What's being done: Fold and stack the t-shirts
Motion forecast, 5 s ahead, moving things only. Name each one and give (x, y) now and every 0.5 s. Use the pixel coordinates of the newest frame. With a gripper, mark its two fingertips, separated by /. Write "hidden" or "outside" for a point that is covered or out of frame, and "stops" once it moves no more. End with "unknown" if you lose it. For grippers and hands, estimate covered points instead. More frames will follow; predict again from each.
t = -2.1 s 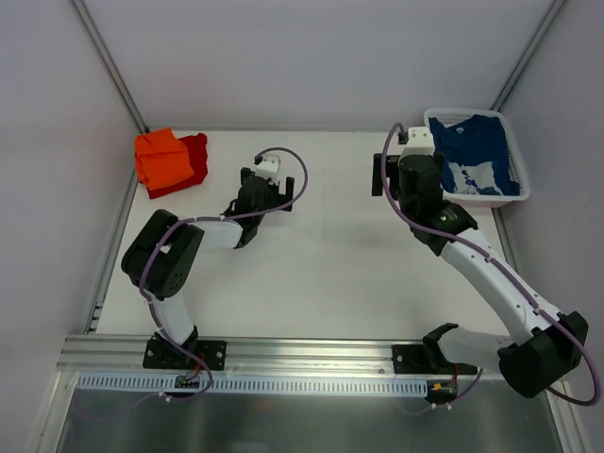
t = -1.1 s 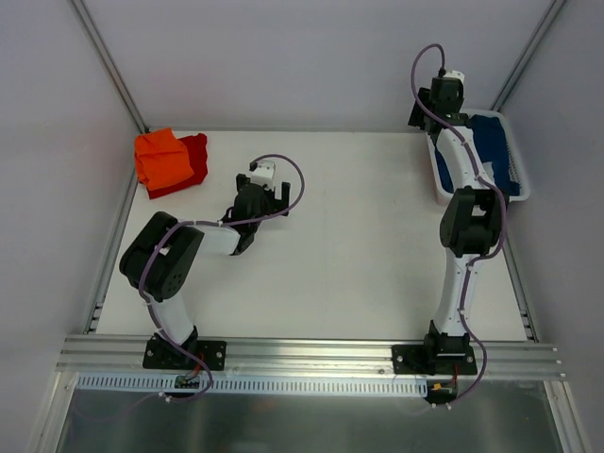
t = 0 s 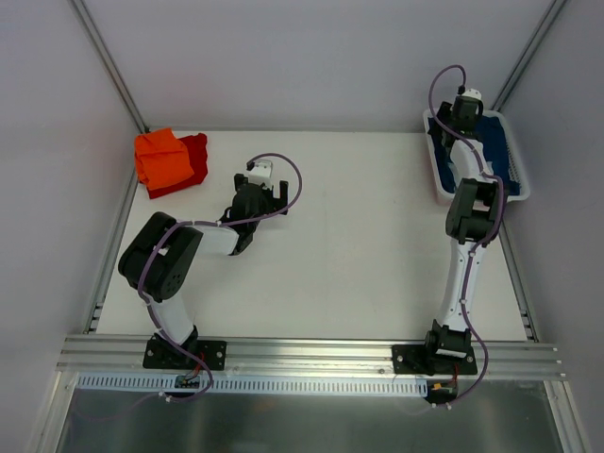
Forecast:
navy blue t-shirt with cartoon print: (475, 156) (475, 156) (474, 156) (468, 148) (455, 137) (414, 126) (436, 229) (418, 291) stops
robot's left gripper: (255, 187)/(285, 193) (255, 188)/(285, 193) (255, 188)/(285, 193) (255, 188)/(285, 193) (255, 188)/(285, 192) (256, 188)/(285, 193) (256, 186)/(286, 190) (260, 185)/(288, 190) (329, 224)/(349, 233) (353, 250)/(368, 255) (369, 271)/(382, 276)
robot's right gripper: (434, 128)/(446, 133) (433, 123)/(443, 126) (437, 126)/(437, 126) (438, 132)/(438, 132) (459, 74)/(459, 74) (466, 48)/(466, 48) (469, 57)/(488, 55) (424, 99)/(438, 98) (428, 118)/(442, 118) stops

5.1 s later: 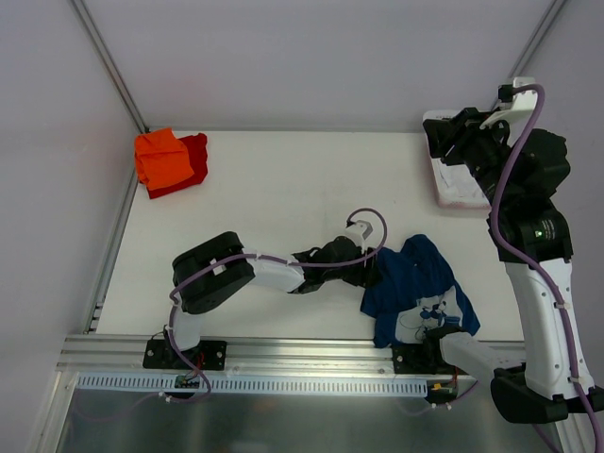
navy blue t-shirt with cartoon print: (418, 291) (418, 291) (408, 285) (363, 264) (303, 235) (268, 198) (227, 165) (236, 195) (255, 172) (243, 174) (239, 177)
robot's left gripper: (369, 272)/(382, 277) (371, 276)/(376, 278) (365, 267)/(366, 267) (290, 210)/(291, 210) (236, 209)/(237, 209) (241, 86)/(242, 86) (207, 43)/(208, 44) (224, 52)/(225, 53) (222, 55)/(223, 56) (223, 59)/(224, 59) (218, 61)/(219, 62)
robot's right gripper: (428, 120)/(443, 120) (427, 124)/(442, 123) (423, 128)/(438, 127) (417, 135)/(430, 134) (409, 144)/(422, 144) (388, 181)/(398, 183) (382, 178)/(391, 179) (338, 202)/(348, 202) (316, 231)/(334, 228) (292, 236)/(310, 231) (284, 241)/(297, 238)

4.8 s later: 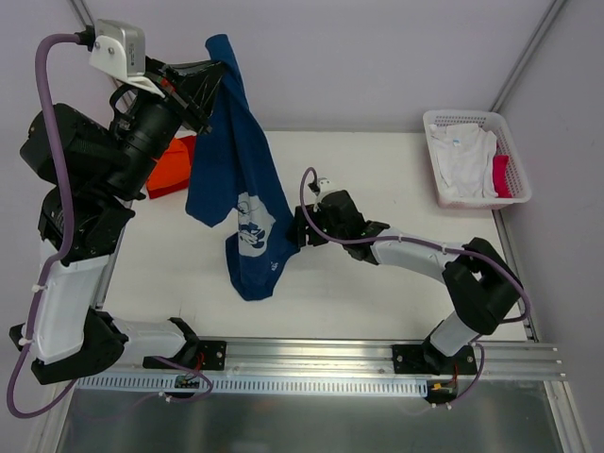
navy blue t-shirt with cartoon print: (240, 177) (238, 177) (236, 181) (252, 187) (266, 215) (327, 234) (323, 231) (319, 231) (316, 227) stops
robot's left gripper: (220, 59)/(221, 60) (209, 62)/(210, 63) (206, 73)/(208, 73) (180, 86)/(182, 87) (97, 120)/(98, 121) (182, 142)/(183, 142) (224, 178)/(225, 178) (223, 169)/(224, 169) (237, 144)/(238, 143) (219, 142)/(250, 140) (203, 198)/(235, 191)
robot's right gripper: (288, 236)/(305, 232) (284, 240)/(286, 240) (296, 222)/(296, 222) (351, 181)/(351, 181) (443, 172)/(443, 172) (478, 159)/(478, 159) (398, 170)/(398, 170) (389, 167)/(389, 167) (378, 159)/(378, 159) (373, 165)/(397, 164) (374, 200)/(400, 199)

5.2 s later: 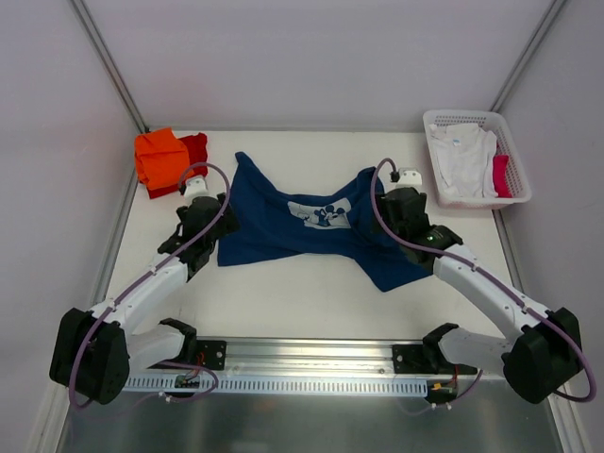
robot's left gripper: (206, 223)/(231, 216) (216, 252)/(230, 246) (221, 263)/(234, 258) (223, 265)/(231, 262) (219, 269)/(236, 263) (213, 264)/(231, 257) (211, 274)/(226, 266) (212, 277)/(227, 269) (223, 267)/(225, 266) stops
robot's right gripper: (377, 217)/(403, 217) (379, 243)/(404, 244) (381, 248)/(406, 250) (384, 251)/(409, 253) (389, 253)/(414, 255) (389, 255)/(414, 257) (391, 253)/(416, 255) (396, 254)/(421, 257) (399, 250)/(425, 253) (409, 261)/(435, 267) (410, 266)/(432, 274)

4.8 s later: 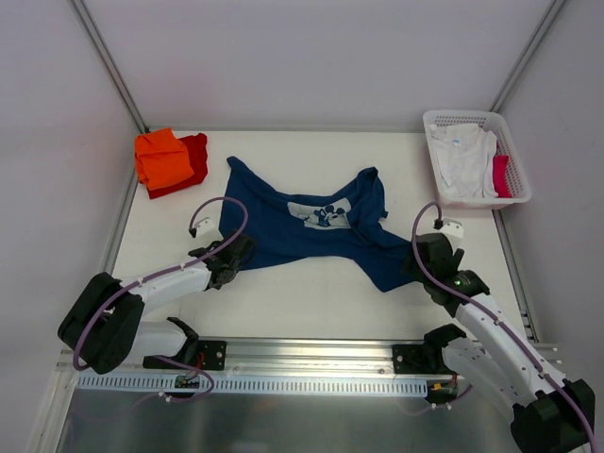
robot's left gripper: (224, 266)/(225, 265) (224, 266)/(225, 265) (224, 266)/(225, 265) (224, 266)/(225, 265) (224, 266)/(225, 266) (223, 267)/(224, 266) (223, 267)/(224, 266) (223, 267)/(224, 266) (223, 267)/(224, 266) (223, 267)/(224, 266) (230, 253)/(231, 253)
robot's right gripper: (411, 262)/(436, 270) (412, 264)/(433, 274) (418, 260)/(435, 273) (414, 261)/(427, 275) (415, 262)/(423, 270) (416, 261)/(424, 269) (425, 261)/(431, 270) (424, 264)/(429, 271) (421, 267)/(426, 274) (424, 270)/(424, 270) (434, 248)/(434, 248)

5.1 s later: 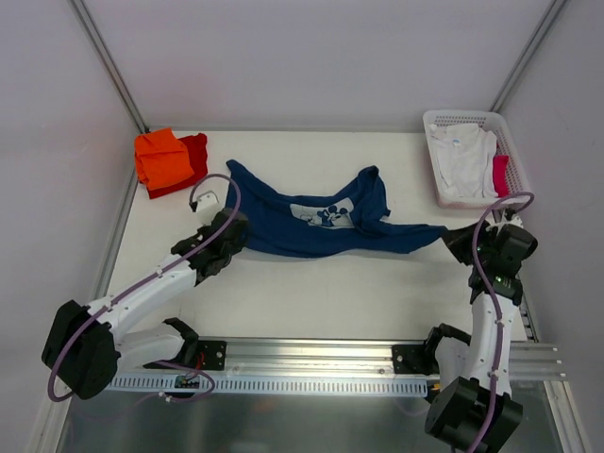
navy blue t-shirt with cartoon print: (323, 219) (325, 203) (326, 193) (347, 213) (348, 221) (346, 174) (329, 145) (307, 122) (309, 110) (304, 115) (288, 127)
robot's left gripper: (232, 238)/(233, 238) (208, 180)/(209, 180) (140, 147)/(142, 146) (99, 154)/(100, 154) (129, 133)/(130, 133) (180, 99)/(182, 99) (197, 65)/(199, 65) (171, 29)/(172, 29) outside outside outside
robot's right gripper: (442, 232)/(442, 232) (468, 182)/(468, 182) (520, 107)/(520, 107) (591, 71)/(591, 71) (571, 43)/(571, 43) (539, 28)/(539, 28) (476, 9)/(476, 9) (438, 5)/(438, 5) outside outside outside

